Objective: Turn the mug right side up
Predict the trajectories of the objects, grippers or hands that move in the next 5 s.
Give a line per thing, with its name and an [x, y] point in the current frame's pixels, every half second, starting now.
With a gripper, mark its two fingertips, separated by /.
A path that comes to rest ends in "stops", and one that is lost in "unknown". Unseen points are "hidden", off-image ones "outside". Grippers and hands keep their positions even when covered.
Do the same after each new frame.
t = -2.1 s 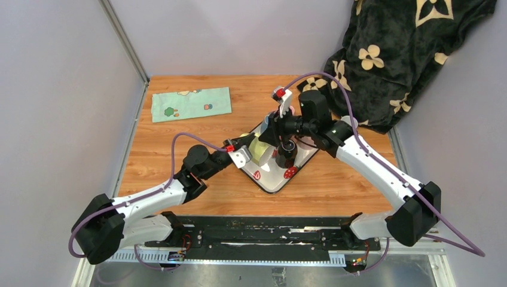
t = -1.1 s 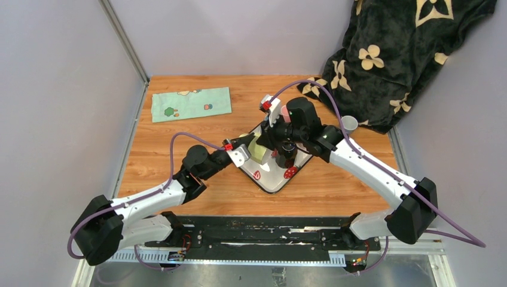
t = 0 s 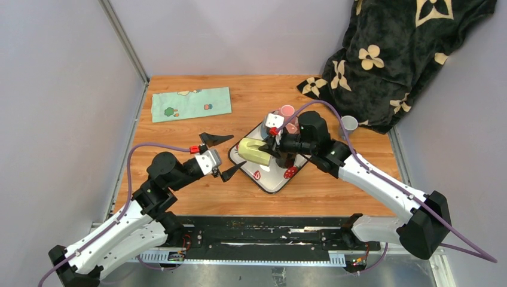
yellow mug: [254, 151] [256, 154] [258, 157] [259, 158] [261, 158] [262, 159] [261, 159] [254, 157] [245, 144] [243, 134] [243, 130]
robot's left gripper: [234, 136]/[247, 160] [239, 141]/[249, 165] [253, 148]/[257, 168] [258, 151]/[260, 165] [260, 157]/[261, 164] [260, 158]/[261, 163] [258, 157]/[259, 161] [252, 159]/[253, 163] [248, 148]/[249, 151] [245, 137]/[247, 141] [249, 135]/[250, 139]
robot's right gripper: [258, 148]/[259, 144] [260, 154]/[260, 149] [261, 159]/[261, 155] [262, 161]/[261, 157] [261, 161]/[261, 156] [261, 160]/[261, 156] [261, 161]/[261, 154] [264, 151]/[266, 140] [274, 125]/[281, 121] [267, 129]/[273, 131] [262, 128]/[268, 134]

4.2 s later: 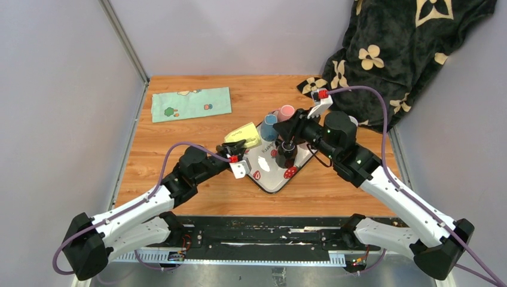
yellow mug: [242, 136] [243, 132] [244, 129] [244, 127] [245, 127] [245, 126] [246, 125] [248, 122] [268, 112] [301, 105] [337, 113]
robot's left gripper: [246, 141]/[247, 145] [248, 137]/[250, 140] [249, 135]/[251, 138] [250, 134]/[251, 138] [251, 135]/[252, 139] [251, 136]/[253, 139] [250, 130]/[254, 141] [251, 131]/[257, 145] [243, 129]/[252, 144] [222, 126]/[240, 137] [218, 128]/[239, 138]
robot's right gripper: [274, 124]/[280, 123] [263, 130]/[268, 134] [261, 129]/[267, 137] [257, 130]/[263, 138] [253, 132]/[257, 138] [253, 133]/[254, 135] [254, 132]/[255, 134] [256, 130]/[257, 132] [269, 122]/[271, 123] [302, 117]/[305, 117] [339, 129]/[342, 129]

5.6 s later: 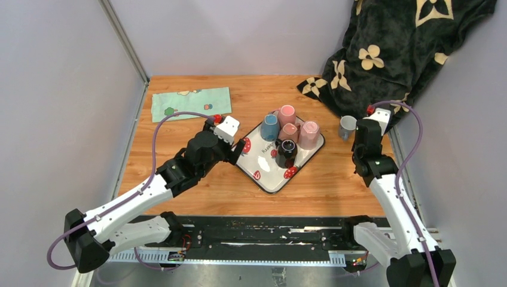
robot's right gripper: [365, 141]/[369, 142] [371, 145]/[374, 146] [369, 137]/[372, 138] [367, 138]/[370, 139] [366, 140]/[369, 141] [366, 137]/[368, 138] [363, 137]/[369, 139] [363, 134]/[373, 139] [364, 126]/[373, 131] [335, 131]/[343, 134] [308, 138]/[315, 140]

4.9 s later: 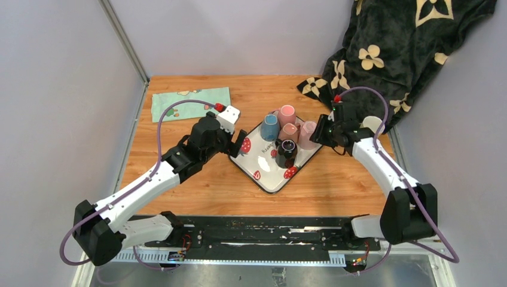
black mug: [286, 154] [284, 154] [280, 156] [278, 158] stops
robot's left gripper: [220, 128]/[241, 140] [217, 126]/[237, 139] [215, 126]/[236, 139] [214, 125]/[235, 139] [214, 127]/[235, 140] [214, 127]/[234, 141] [213, 126]/[233, 140] [212, 126]/[233, 140] [222, 130]/[241, 147] [246, 142]/[255, 164] [265, 147]/[265, 168]
robot's right gripper: [310, 138]/[317, 140] [294, 140]/[301, 141] [284, 141]/[290, 141] [270, 142]/[276, 141] [274, 138]/[279, 136] [273, 140]/[276, 139] [267, 146]/[268, 146] [260, 152]/[260, 152] [267, 137]/[269, 137] [294, 138]/[298, 136] [308, 145]/[312, 143]

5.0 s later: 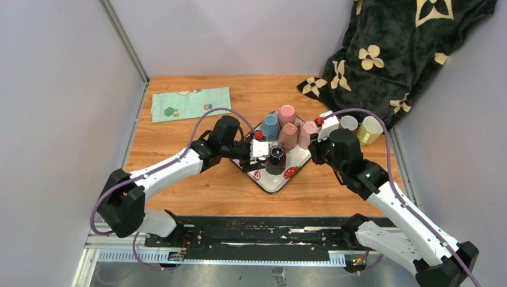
black mug: [275, 160] [275, 160] [275, 160] [275, 160] [275, 160] [276, 160] [276, 160] [276, 150] [276, 137] [272, 123] [263, 108]
robot's left gripper: [265, 148]/[265, 167] [262, 147]/[262, 164] [266, 149]/[265, 162] [266, 151]/[265, 162] [267, 151]/[266, 161] [267, 155]/[266, 160] [267, 156]/[266, 160] [265, 154]/[265, 158] [265, 144]/[266, 148] [259, 125]/[261, 128] [255, 114]/[258, 117]
robot's right gripper: [309, 146]/[313, 144] [310, 146]/[315, 144] [311, 145]/[315, 144] [311, 146]/[315, 145] [312, 147]/[316, 145] [312, 148]/[317, 146] [313, 149]/[317, 147] [313, 149]/[317, 147] [318, 147]/[322, 146] [310, 148]/[317, 146] [290, 144]/[298, 139]

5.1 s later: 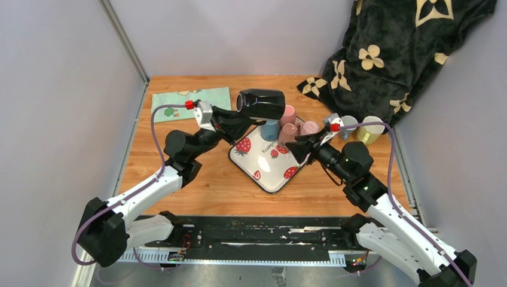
black mug: [261, 105] [251, 102] [252, 105] [252, 104] [251, 101] [248, 99] stops
robot's right gripper: [286, 142]/[294, 137] [271, 136]/[276, 127] [268, 128]/[270, 118] [265, 122]/[266, 115] [261, 119]/[261, 114] [259, 115]/[260, 112] [258, 113]/[258, 109] stops

